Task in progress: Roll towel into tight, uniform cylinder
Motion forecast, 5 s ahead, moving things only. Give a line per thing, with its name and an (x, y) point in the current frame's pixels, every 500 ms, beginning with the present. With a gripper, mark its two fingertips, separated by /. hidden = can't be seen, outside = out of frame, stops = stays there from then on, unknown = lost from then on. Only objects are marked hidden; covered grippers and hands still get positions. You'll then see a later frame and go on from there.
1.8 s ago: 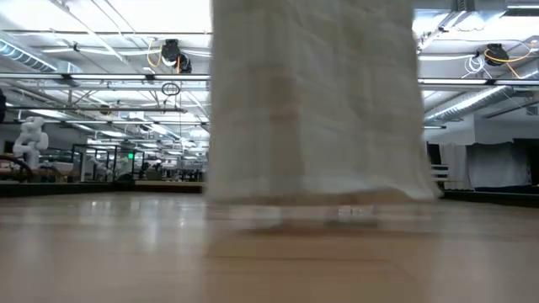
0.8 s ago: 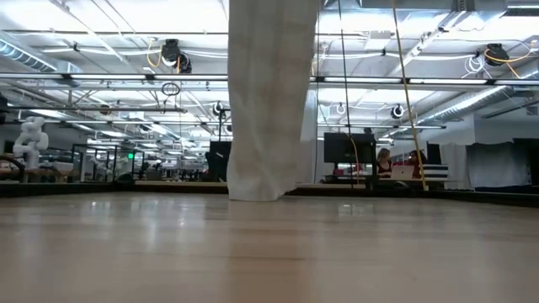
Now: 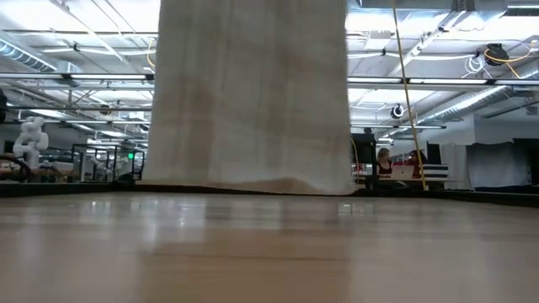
white towel: (250, 88) (268, 109) (287, 130) (304, 151) (305, 168) (308, 176) (312, 183) (313, 188) (315, 192) (318, 196) (318, 198)
robot's left gripper: outside outside outside (252, 34)/(252, 34) (252, 99)/(252, 99) (263, 111)/(263, 111) (264, 115)/(264, 115) (263, 117)/(263, 117) (259, 117)/(262, 117) (259, 117)/(266, 117) (264, 136)/(271, 129)
robot's right gripper: outside outside outside (294, 26)/(295, 26) (297, 85)/(298, 85) (301, 110)/(301, 110) (314, 103)/(318, 105) (315, 68)/(321, 79) (284, 109)/(287, 113) (348, 198)/(348, 198) (356, 200)/(356, 200)

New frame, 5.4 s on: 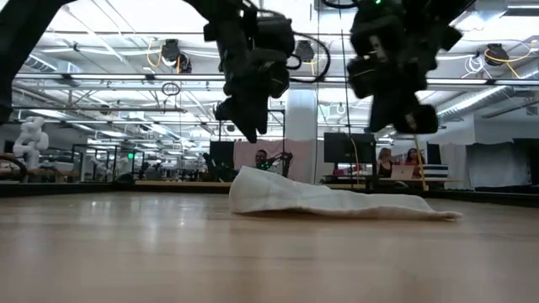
white towel: (318, 199) (318, 199) (318, 199) (318, 199) (318, 199) (318, 199) (321, 199) (327, 199) (327, 192) (298, 170) (270, 167)
robot's left gripper: (252, 140)/(262, 131) (272, 104)/(293, 88) (238, 139)/(272, 125) (242, 145)/(268, 125) (234, 147)/(264, 134) (235, 162)/(269, 139) (237, 167)/(265, 150) (260, 176)/(288, 152) (267, 172)/(268, 172) (252, 93)/(252, 93) (232, 108)/(232, 108)
robot's right gripper: (375, 131)/(375, 131) (395, 157)/(395, 157) (381, 173)/(382, 173) (380, 132)/(384, 139) (387, 83)/(391, 92) (374, 58)/(378, 68) (365, 52)/(368, 62) (367, 51)/(370, 61) (378, 68)/(382, 78) (413, 136)/(420, 141) (401, 195)/(410, 202)

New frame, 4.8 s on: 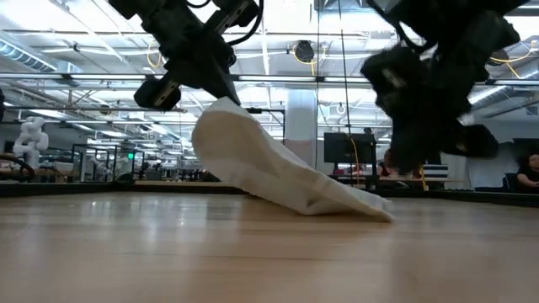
white towel: (271, 167) (269, 167) (267, 167) (270, 169) (280, 169) (283, 171) (277, 192) (274, 204) stops
robot's left gripper: (234, 106)/(234, 106) (232, 107)/(232, 107) (233, 108)/(233, 108) (233, 107)/(233, 107) (235, 102)/(235, 102) (241, 106)/(242, 105) (212, 121)/(230, 99) (172, 124)/(184, 103) (173, 123)/(187, 103) (177, 123)/(191, 104) (182, 123)/(196, 105)
robot's right gripper: (394, 172)/(402, 178) (389, 194)/(399, 202) (383, 195)/(395, 205) (403, 207)/(403, 208) (475, 170)/(475, 170) (475, 129)/(482, 150) (418, 109)/(410, 133) (416, 154)/(393, 164) (405, 216)/(387, 215) (386, 204)/(374, 204) (380, 212)/(379, 212)

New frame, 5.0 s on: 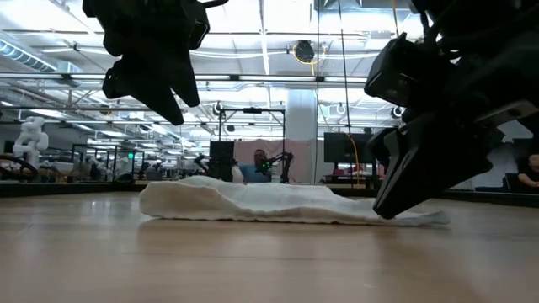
white towel: (274, 204) (274, 204) (274, 204) (270, 204) (269, 204) (269, 204) (270, 204) (275, 204) (291, 185) (296, 181) (295, 176)
robot's left gripper: (182, 123)/(196, 105) (183, 122)/(198, 105) (183, 132)/(194, 119) (177, 150)/(189, 139) (177, 150)/(188, 139) (179, 157)/(181, 149) (226, 183)/(211, 188) (231, 190)/(230, 190) (265, 141)/(265, 141) (273, 132)/(273, 132) (274, 118)/(274, 118)
robot's right gripper: (380, 212)/(379, 212) (409, 165)/(409, 165) (410, 168)/(395, 174) (401, 218)/(385, 219) (386, 217)/(385, 217) (387, 185)/(387, 185) (399, 169)/(397, 172) (398, 139)/(395, 144) (374, 127)/(359, 146) (377, 170)/(362, 180) (378, 179)/(372, 184)

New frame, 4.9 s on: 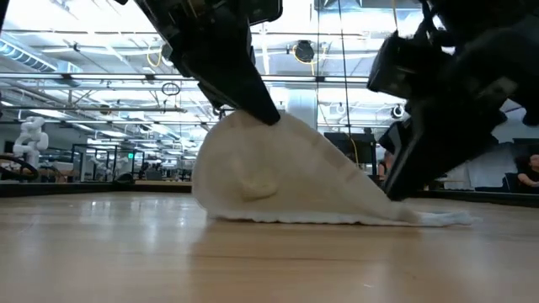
white towel: (295, 176) (296, 176) (299, 177) (304, 176) (324, 169) (332, 165) (330, 164) (330, 163) (340, 179) (351, 205) (355, 205)
robot's left gripper: (273, 119)/(273, 119) (275, 119)/(275, 119) (280, 123)/(280, 122) (288, 117)/(288, 117) (304, 100)/(304, 99) (317, 85)/(317, 84) (318, 84)/(318, 83) (318, 84)/(318, 83) (308, 96)/(309, 91) (253, 146)/(254, 144) (221, 182)/(222, 180)
robot's right gripper: (386, 193)/(380, 195) (406, 197)/(388, 202) (400, 198)/(391, 200) (398, 202)/(397, 202) (451, 190)/(451, 190) (457, 161)/(445, 168) (450, 201)/(435, 205) (441, 207)/(441, 207) (473, 193)/(473, 193) (472, 207)/(472, 207) (484, 205)/(484, 205)

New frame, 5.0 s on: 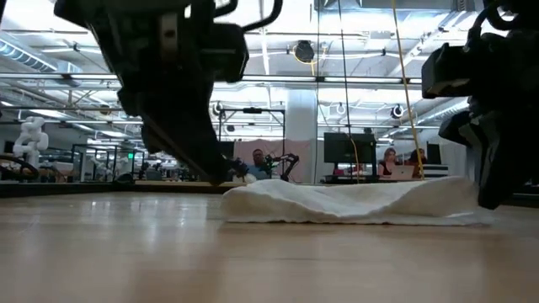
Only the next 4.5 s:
white towel: (355, 205) (357, 202) (358, 202) (358, 190) (353, 186) (347, 192) (341, 208) stops
robot's left gripper: (221, 182)/(222, 180) (230, 161)/(233, 152) (228, 199)/(236, 201) (236, 189)/(237, 189) (239, 146)/(239, 145) (230, 147)/(233, 142) (155, 153)/(160, 132) (229, 138)/(247, 124) (227, 128)/(245, 113) (207, 141)/(225, 130)
robot's right gripper: (484, 205)/(484, 205) (479, 202)/(479, 202) (478, 201)/(477, 201) (505, 205)/(505, 205) (512, 202)/(511, 202) (512, 195)/(505, 196) outside (381, 147)/(394, 155) (353, 180)/(365, 188) (354, 198)/(366, 205)

